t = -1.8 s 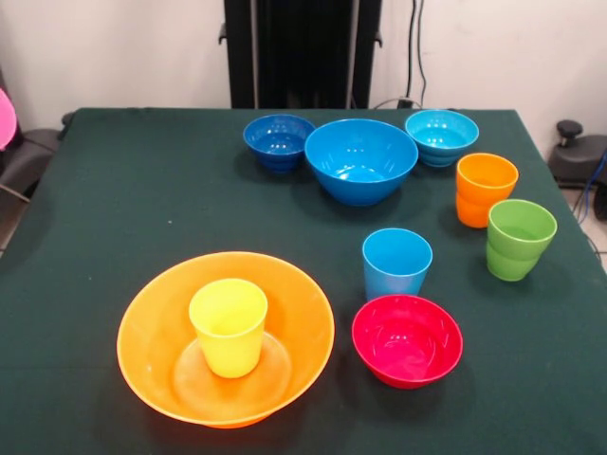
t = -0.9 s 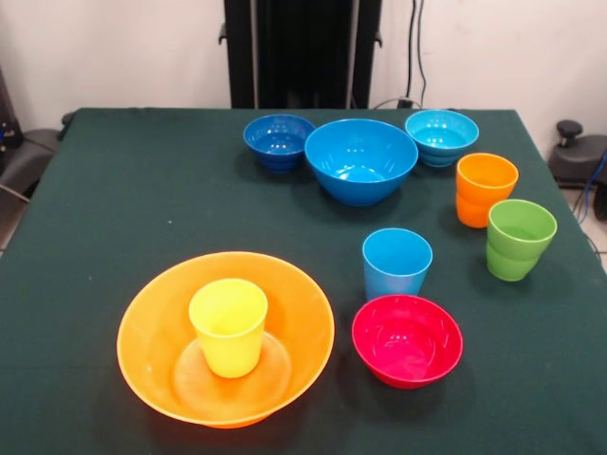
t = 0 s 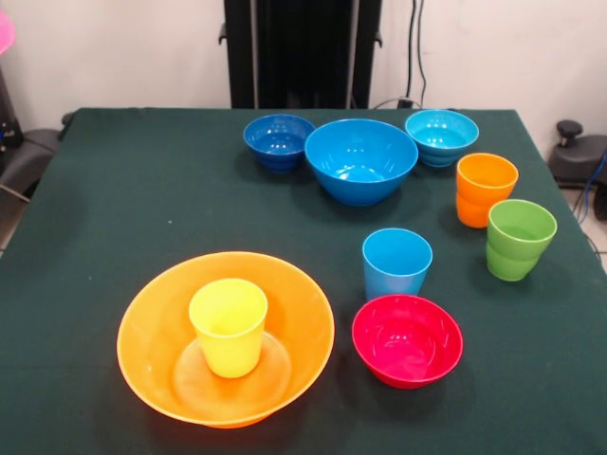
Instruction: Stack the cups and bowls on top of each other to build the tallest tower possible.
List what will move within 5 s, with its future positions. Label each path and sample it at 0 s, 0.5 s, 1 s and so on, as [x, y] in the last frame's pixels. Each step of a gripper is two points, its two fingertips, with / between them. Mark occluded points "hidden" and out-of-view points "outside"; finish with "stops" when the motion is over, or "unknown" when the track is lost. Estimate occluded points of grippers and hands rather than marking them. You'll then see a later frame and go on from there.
large pink bowl: [3, 32] [31, 13] [80, 11] [119, 25] [166, 55] [189, 78] [199, 101] [192, 143] [199, 196] [203, 205] [209, 132]
large orange bowl: [226, 339] [226, 339] [226, 339] [226, 339] [226, 339] [226, 339] [226, 339] [226, 340] [223, 347] [214, 372] [214, 372]
yellow cup: [229, 327] [229, 327] [229, 327] [229, 327] [229, 327] [229, 327] [229, 327] [229, 327] [227, 334] [220, 359] [220, 359]
gripper: outside outside outside outside [101, 32]/[101, 32] [138, 67]/[138, 67] [136, 80]/[136, 80] [122, 125]/[122, 125] [131, 199]/[131, 199] [129, 211]/[129, 211] [132, 118]/[132, 118]

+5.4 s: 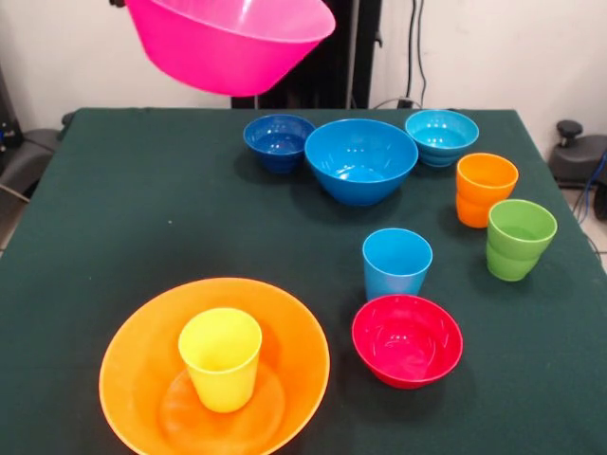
large pink bowl: [228, 30] [222, 91] [238, 154] [241, 186] [208, 192] [162, 201] [175, 231] [219, 256] [232, 269] [224, 279] [229, 290]
gripper: [137, 9]/[137, 9] [137, 69]/[137, 69] [156, 149]/[156, 149] [171, 175]/[171, 175] [124, 176]/[124, 176] [69, 185]/[69, 185] [66, 212]/[66, 212] [127, 248]/[127, 248] [137, 263]/[137, 263] [128, 271]/[128, 271] [135, 284]/[135, 284]

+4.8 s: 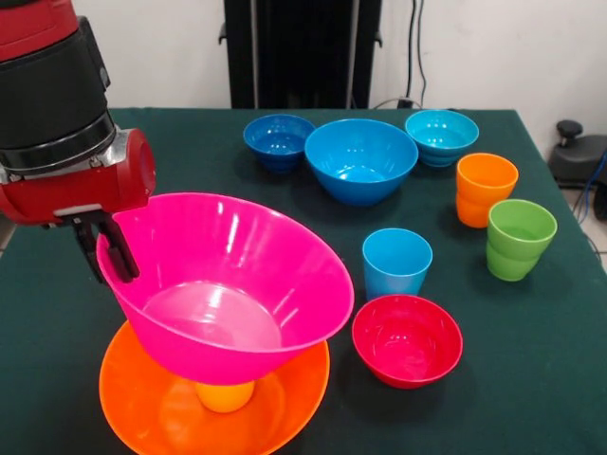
large pink bowl: [226, 288] [233, 294] [233, 309] [222, 339] [213, 332] [215, 291] [215, 271] [215, 274] [221, 276] [246, 281] [277, 293]
yellow cup: [220, 359] [220, 359] [220, 359] hidden hidden [240, 345] [236, 344] stops
gripper: [131, 280]/[131, 280] [142, 289]/[142, 289] [144, 299]/[144, 299] [147, 320]/[147, 320] [138, 324]/[138, 324] [144, 280]/[144, 280] [142, 251]/[142, 251] [143, 263]/[143, 263] [146, 265]/[146, 265] [163, 268]/[163, 268] [191, 277]/[191, 277]

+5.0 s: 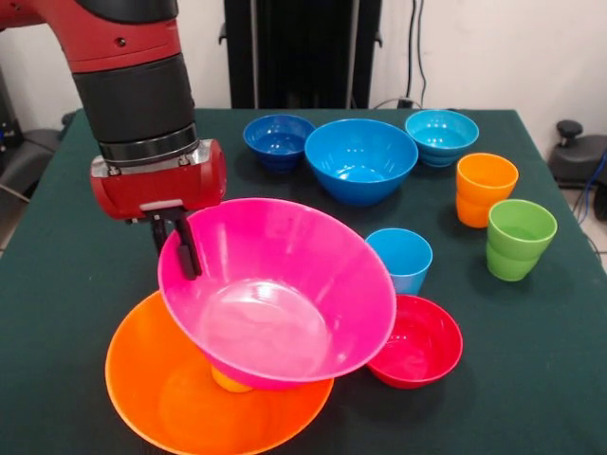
large pink bowl: [277, 293] [259, 290] [240, 276] [237, 273] [237, 272] [237, 273] [238, 273] [237, 275] [232, 275] stops
gripper: [191, 277]/[191, 277] [187, 275]/[187, 275] [167, 258]/[167, 258] [163, 254]/[163, 254] [164, 255]/[164, 255] [165, 256]/[165, 256] [166, 256]/[166, 256] [167, 256]/[165, 256] [184, 254]/[144, 259] [181, 252]/[140, 257] [181, 182]/[137, 188]

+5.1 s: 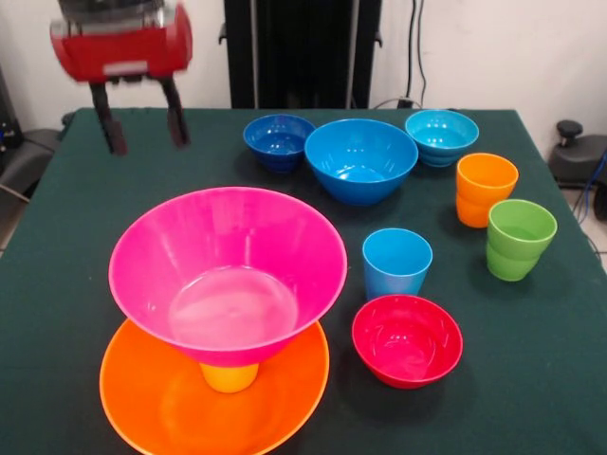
gripper: [183, 148]/[139, 153] [213, 15]/[161, 22] outside [384, 5]/[335, 9] [332, 83]/[287, 83] [332, 120]/[290, 119] [395, 131]/[355, 129] [386, 161]/[349, 157] [368, 192]/[332, 187] [400, 207]/[363, 200] [386, 222]/[348, 214]

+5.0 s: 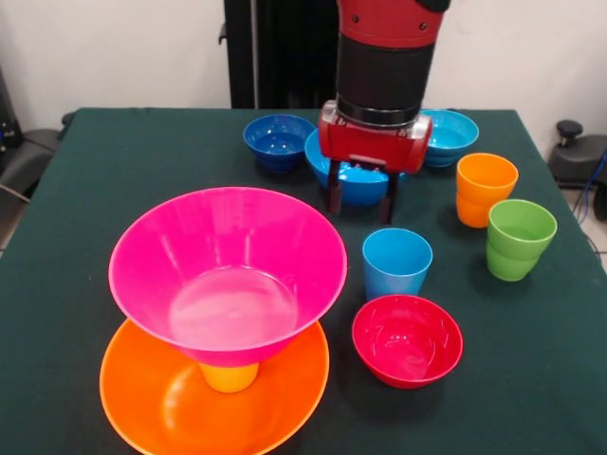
blue cup: [396, 269] [396, 269] [396, 269] [396, 269] [396, 269] [396, 269] [396, 269] [396, 269] [396, 269] [402, 274] [414, 298]
small red bowl: [407, 341] [407, 341] [407, 341] [407, 341] [407, 341] [407, 341] [407, 341] [407, 341] [407, 341] [408, 348] [408, 374]
gripper: [392, 219]/[353, 212] [363, 239]/[327, 230] [383, 240]/[347, 231] [412, 239]/[374, 231] [434, 236]/[396, 229] [451, 227]/[417, 222] [397, 253]/[366, 246] [353, 251]/[322, 242] [377, 240]/[344, 232] [388, 230]/[353, 222] [409, 261]/[374, 253]

